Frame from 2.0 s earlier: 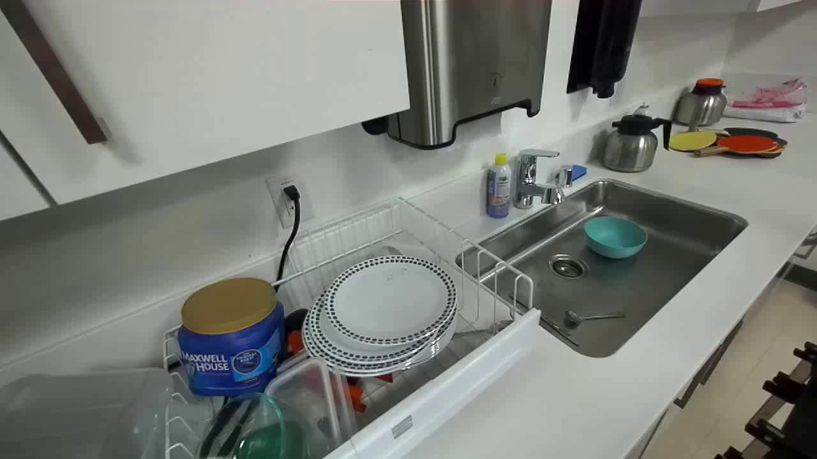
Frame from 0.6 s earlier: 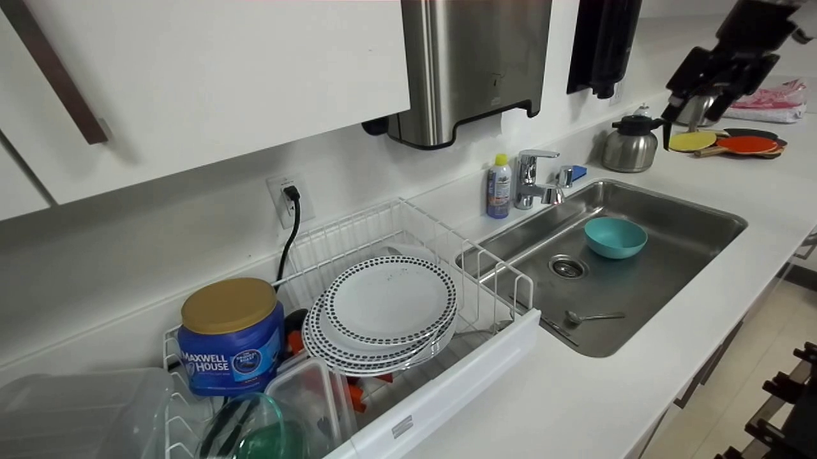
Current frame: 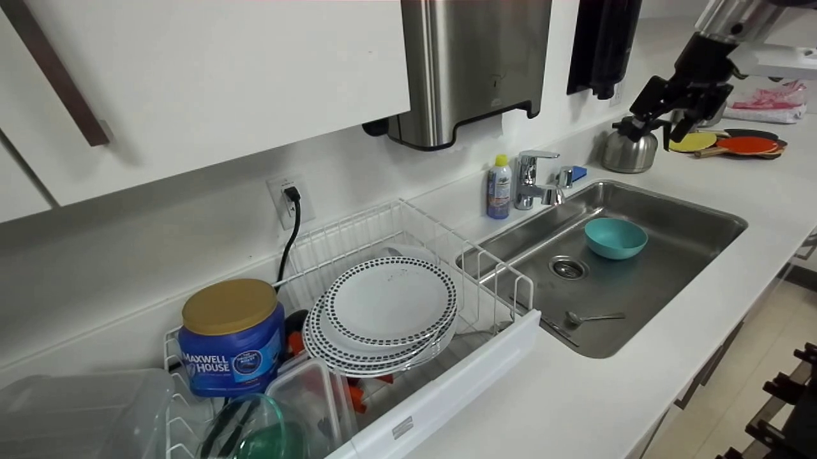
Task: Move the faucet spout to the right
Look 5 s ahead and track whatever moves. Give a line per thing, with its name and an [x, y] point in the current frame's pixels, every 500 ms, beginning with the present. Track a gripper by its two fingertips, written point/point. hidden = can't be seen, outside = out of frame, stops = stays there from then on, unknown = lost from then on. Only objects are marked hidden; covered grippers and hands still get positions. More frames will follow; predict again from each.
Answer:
chrome faucet spout: [546, 194] [546, 194] [546, 194] [546, 194] [546, 194] [547, 194] [548, 194] [554, 192] [568, 189] stops
gripper: [671, 138]/[633, 138] [646, 146]/[607, 146] [599, 158]/[560, 159] [577, 169]/[540, 171] [569, 180]/[534, 182] [570, 186]/[535, 189] [563, 192]/[542, 194] [567, 191]/[548, 194] [598, 176]/[578, 180] [603, 164]/[584, 168] [628, 147]/[596, 156]

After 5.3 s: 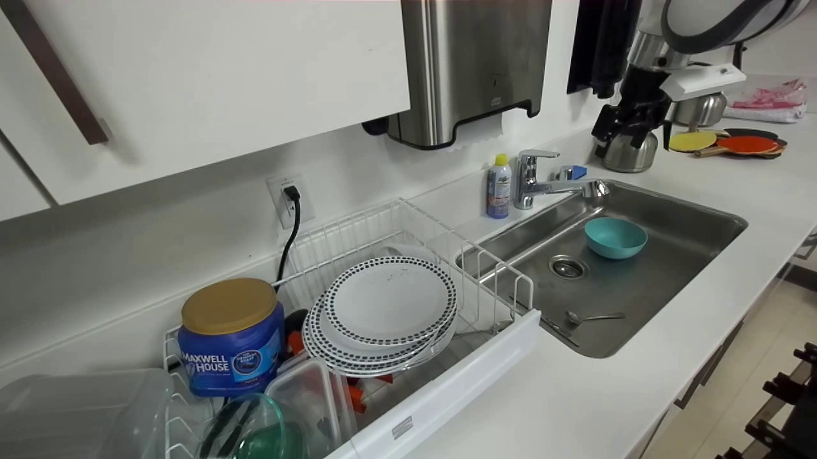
gripper: [632, 146]/[600, 155] [627, 149]/[597, 163] [612, 158]/[583, 172] [607, 165]/[579, 179] [605, 176]/[587, 185] [602, 174]/[593, 178] [608, 167]/[602, 170] [624, 145]/[601, 156] [632, 154]/[607, 167] [624, 173]/[601, 183] [618, 181]/[606, 187]

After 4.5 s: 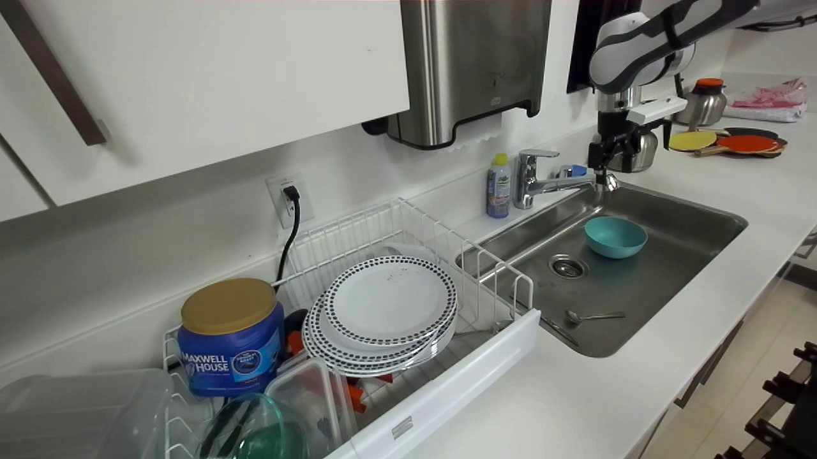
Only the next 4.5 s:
gripper: [624, 172]/[601, 183] [618, 181]/[605, 187] [618, 181]/[606, 187] [624, 176]/[613, 183] [630, 167]/[619, 174] [630, 163]/[619, 171] [630, 163]/[619, 171] [629, 160]/[619, 168] [629, 158]/[618, 167] [645, 142]/[623, 154]

